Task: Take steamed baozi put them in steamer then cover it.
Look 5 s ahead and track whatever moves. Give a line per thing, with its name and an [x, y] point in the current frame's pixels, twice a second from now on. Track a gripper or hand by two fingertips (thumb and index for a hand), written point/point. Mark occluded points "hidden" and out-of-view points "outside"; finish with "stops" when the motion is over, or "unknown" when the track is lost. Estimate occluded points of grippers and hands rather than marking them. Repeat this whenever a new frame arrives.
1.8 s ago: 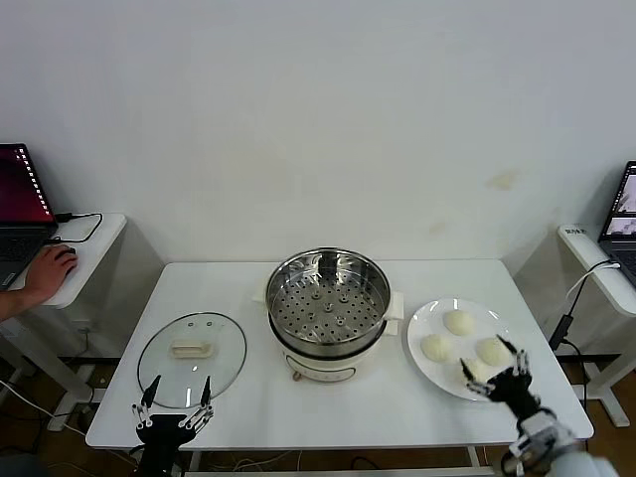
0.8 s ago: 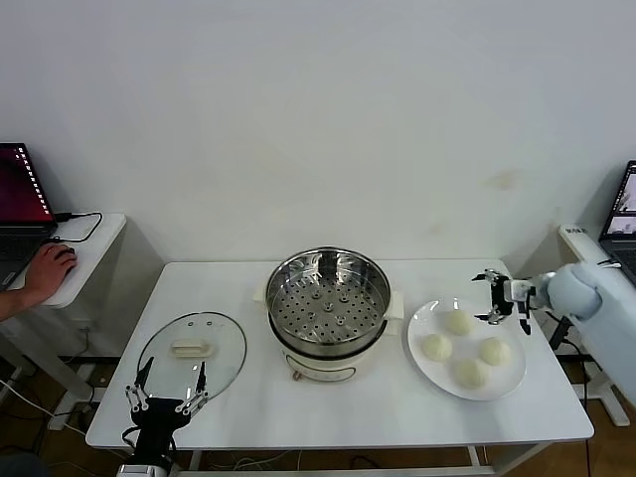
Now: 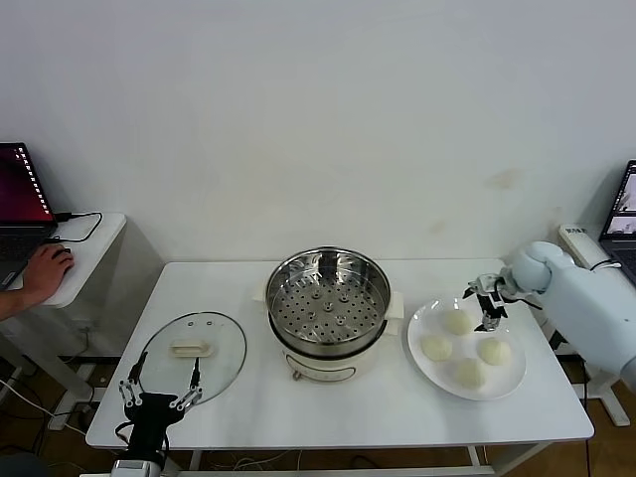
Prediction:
white baozi: [458, 322] [458, 322] [458, 322] [458, 317] [447, 279] [407, 242] [350, 247] [328, 267] [323, 276] stops
robot's left gripper: [146, 353]/[197, 358] [145, 355]/[196, 361] [145, 355]/[196, 360] [145, 354]/[196, 359] [146, 349]/[197, 355] [137, 343]/[189, 348] [129, 340]/[183, 345] [124, 339]/[179, 344] [128, 340]/[182, 344] [131, 334]/[186, 340] [136, 331]/[190, 337]
robot's right gripper: [465, 302]/[474, 332] [459, 308]/[469, 338] [459, 311]/[467, 335] [460, 307]/[466, 327] [451, 257]/[457, 278] [385, 221]/[395, 244] [332, 245]/[349, 263] [316, 265]/[336, 276] [309, 272]/[337, 283] [324, 243]/[355, 264] [405, 249]/[423, 284]

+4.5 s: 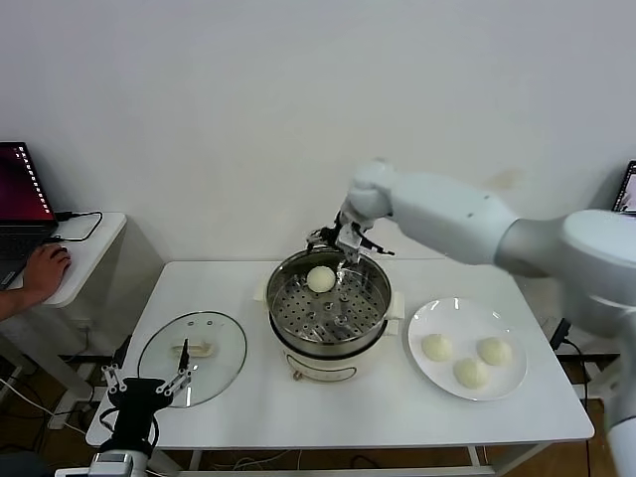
white baozi: [436, 347] [436, 347] [436, 347] [436, 347] [436, 347] [435, 346] [431, 324] [425, 287] [378, 262] [321, 272] [299, 292]
robot's left gripper: [131, 334]/[186, 340] [136, 331]/[190, 337] [134, 335]/[188, 341] [132, 338]/[186, 343] [132, 339]/[186, 344] [134, 339]/[187, 344] [134, 339]/[187, 344] [138, 332]/[192, 338] [142, 326]/[196, 332] stops
robot's right gripper: [324, 243]/[355, 264] [405, 249]/[423, 284] [452, 283]/[464, 320] [454, 309]/[464, 344] [440, 328]/[449, 361] [434, 333]/[441, 362] [439, 332]/[444, 351] [431, 277]/[436, 298] [366, 242]/[369, 265] [311, 267]/[314, 289] [298, 289]/[300, 311]

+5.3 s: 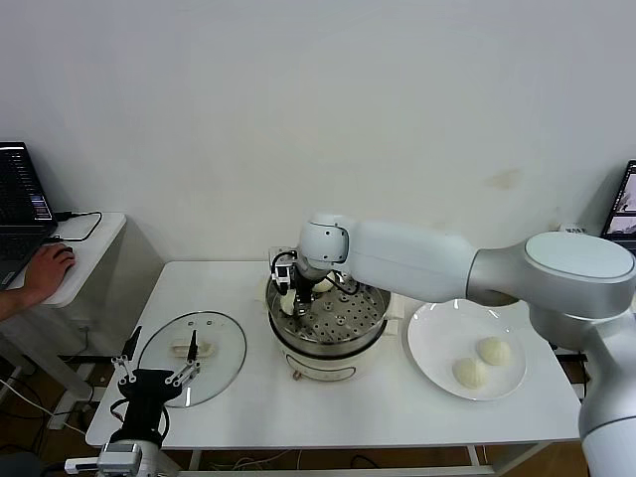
white baozi: [470, 373] [470, 373] [470, 373] [470, 373] [470, 373] [472, 373] [472, 372] [472, 353] [451, 285] [383, 262] [332, 293]
human hand: [40, 250]/[64, 244] [40, 250]/[65, 244] [22, 244]/[46, 236] outside outside outside outside outside outside outside [25, 240]/[45, 231]
robot's left gripper: [139, 327]/[193, 331] [141, 324]/[195, 329] [145, 328]/[199, 334] [144, 338]/[198, 344] [143, 344]/[197, 349] [144, 345]/[198, 350] [145, 344]/[198, 349] [145, 341]/[199, 347] [146, 338]/[200, 344] [140, 336]/[194, 341] [134, 338]/[189, 342]
robot's right gripper: [295, 288]/[297, 314] [321, 265]/[327, 300] [416, 271]/[429, 308] [469, 315]/[485, 351] [477, 343]/[492, 379] [472, 354]/[485, 388] [470, 361]/[479, 387] [472, 341]/[480, 365] [452, 264]/[458, 288] [364, 248]/[376, 272] [318, 290]/[338, 308]

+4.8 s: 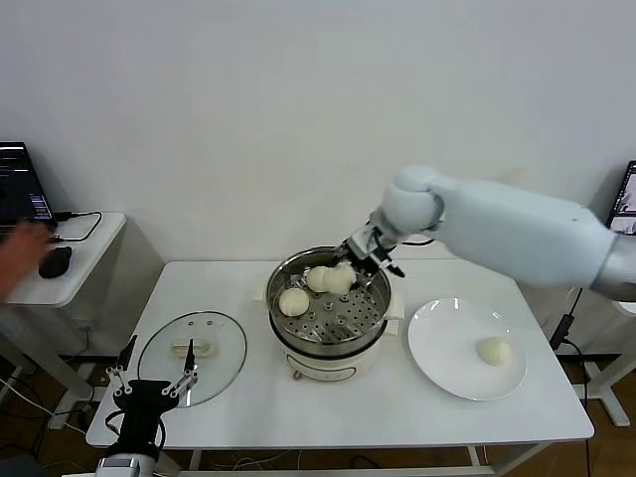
white baozi: [339, 279] [321, 314] [325, 321] stops
white baozi: [493, 351] [493, 351] [493, 351] [493, 351] [493, 351] [493, 351] [493, 351] [493, 351] [494, 349] [491, 323] [458, 289]
human hand: [16, 233]/[33, 223] [39, 250]/[63, 244] stops
robot's left gripper: [135, 336]/[190, 340] [133, 340]/[188, 343] [135, 341]/[190, 344] [135, 338]/[190, 343] [145, 336]/[199, 342] [145, 342]/[199, 348] [142, 348]/[196, 354] [142, 349]/[196, 355] [142, 350]/[196, 356] [143, 348]/[197, 354] [146, 344]/[201, 351]
robot's right gripper: [330, 274]/[348, 294] [314, 308]/[337, 322] [313, 314]/[343, 327] [326, 281]/[357, 305] [414, 270]/[430, 306] [482, 301]/[492, 337] [502, 325]/[510, 360] [494, 333]/[501, 365] [494, 338]/[500, 363] [500, 327]/[505, 349] [461, 266]/[465, 290]

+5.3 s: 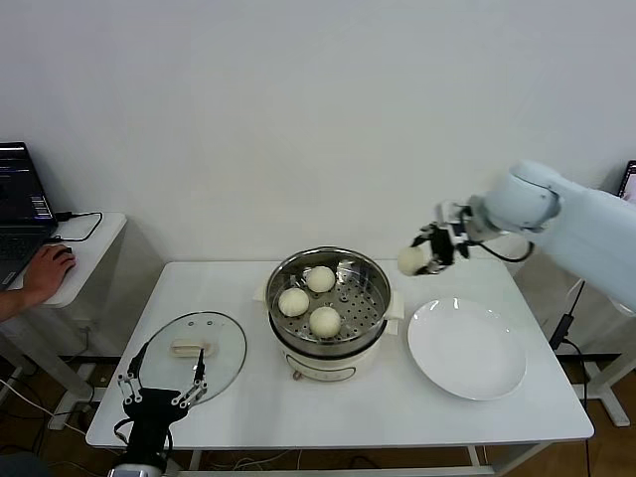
white baozi: [412, 260] [360, 276] [354, 290] stops
robot's left gripper: [147, 344]/[201, 350] [140, 344]/[195, 350] [139, 345]/[194, 350] [141, 345]/[196, 350] [136, 346]/[192, 350] [136, 352]/[191, 354] [142, 351]/[190, 362] [165, 369]/[184, 392] [169, 348]/[177, 371] [177, 329]/[184, 352] [186, 318]/[192, 341]
robot's right gripper: [410, 249]/[413, 274] [363, 267]/[366, 291] [358, 279]/[361, 302] [359, 271]/[362, 304] [367, 251]/[362, 288] [388, 240]/[361, 271] [468, 285]/[426, 300] [558, 333]/[507, 334] [603, 368]/[546, 363] [617, 390]/[558, 382] [622, 396]/[563, 389]

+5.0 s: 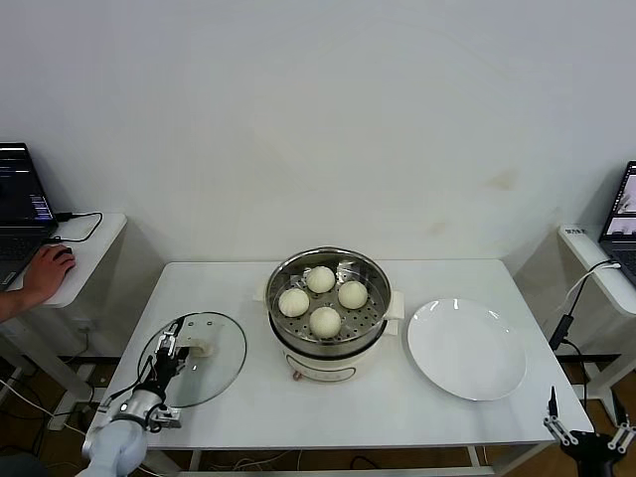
glass lid with cream handle: [192, 360] [192, 360] [188, 357] [185, 345] [220, 323] [256, 302] [291, 286] [324, 288] [328, 292] stops
robot's left gripper: [186, 318]/[192, 341] [186, 314]/[192, 335] [188, 324]/[191, 331] [170, 313]/[171, 315] [162, 266]/[164, 268] [231, 247]/[232, 250] [291, 247]/[291, 250] [324, 251]/[324, 254] [330, 254]/[330, 257] [332, 257]/[332, 260] [331, 254]/[332, 267]
robot's right gripper: [622, 396]/[563, 389] [617, 398]/[559, 392] [606, 398]/[549, 393] [588, 389]/[533, 387] [559, 382]/[508, 383] [536, 386]/[488, 387] [523, 388]/[478, 388] [514, 389]/[469, 390] [512, 391]/[468, 393] stops

